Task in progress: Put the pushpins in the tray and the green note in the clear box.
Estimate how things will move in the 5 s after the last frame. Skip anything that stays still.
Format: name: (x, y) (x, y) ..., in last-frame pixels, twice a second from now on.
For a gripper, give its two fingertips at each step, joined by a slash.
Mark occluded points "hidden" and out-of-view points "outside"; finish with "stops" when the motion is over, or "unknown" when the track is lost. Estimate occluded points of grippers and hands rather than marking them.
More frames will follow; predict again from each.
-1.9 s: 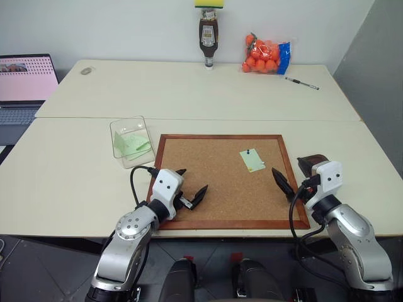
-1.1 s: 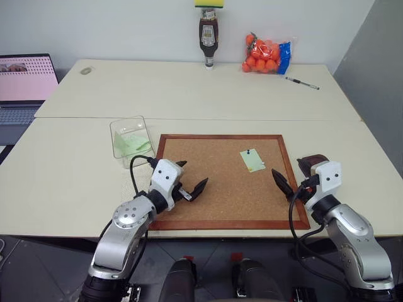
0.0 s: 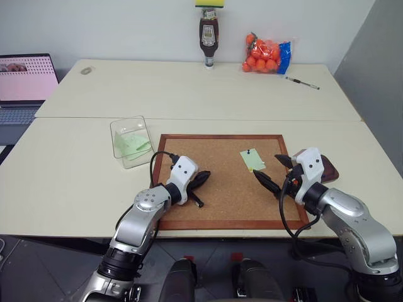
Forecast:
blue pushpin: (248, 152) (248, 152) (248, 152) (248, 152) (247, 147) (265, 142) hidden hidden hidden hidden hidden
right gripper: (253, 170)/(275, 155) (248, 152)/(268, 140) (242, 154)/(258, 145) (246, 152)/(250, 149) (245, 147)/(247, 145) (264, 141)/(266, 139) (311, 166)/(312, 164) (316, 167)/(322, 164) (304, 155)/(316, 152) (271, 158)/(284, 152) (262, 164)/(272, 158)

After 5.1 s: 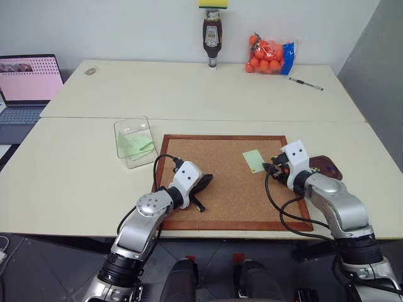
white pushpin: (266, 164) (267, 164) hidden hidden hidden hidden hidden (334, 167) stops
right gripper: (262, 164)/(271, 159) (264, 164)/(267, 162) (289, 168)/(291, 165) (313, 171)/(315, 169) (327, 174)/(331, 170) (320, 168)/(333, 161) (304, 154)/(321, 149) (254, 166)/(267, 158) (254, 168)/(262, 162) (253, 170)/(258, 167) (254, 167)/(257, 164)

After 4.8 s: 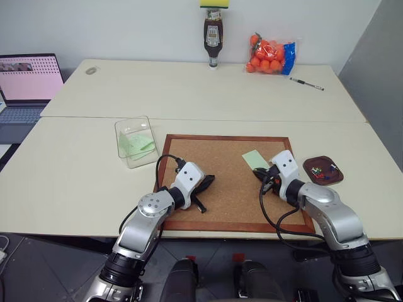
yellow pushpin: (254, 172) (257, 159) (258, 152) (254, 152) (251, 153) (252, 147) (256, 138) (278, 131) hidden hidden hidden
green note: (256, 162) (259, 154) (260, 149) (257, 149) (253, 150) (252, 150) (251, 150) (253, 153) (254, 155) (254, 158) (249, 155)
left gripper: (213, 175)/(215, 177) (218, 175)/(220, 178) (225, 169)/(229, 175) (235, 158)/(238, 167) (246, 146)/(246, 160) (251, 146)/(252, 156) (254, 154)/(256, 155) (254, 153)/(256, 155) (254, 155)/(256, 157) (253, 157)/(255, 160) (248, 155)/(250, 157)
right gripper: (253, 171)/(256, 169) (255, 160)/(259, 157) (256, 153)/(259, 150) (252, 153)/(255, 150) (248, 154)/(251, 151) (249, 149)/(253, 146) (254, 140)/(258, 137) (276, 132)/(279, 130) (296, 146)/(298, 143) (314, 163)/(316, 161) (312, 159)/(325, 155)

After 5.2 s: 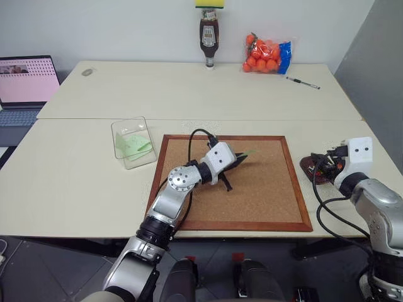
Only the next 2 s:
green note: (246, 153) (182, 122) (124, 125) hidden hidden
left gripper: (246, 153)/(247, 155) (181, 127)/(183, 128) (123, 130)/(129, 132) (118, 124)/(139, 124) (117, 118)/(152, 117)
right gripper: (310, 154)/(327, 150) (236, 153)/(246, 139) (203, 156)/(208, 139) (201, 153)/(207, 136) (203, 148)/(210, 132)

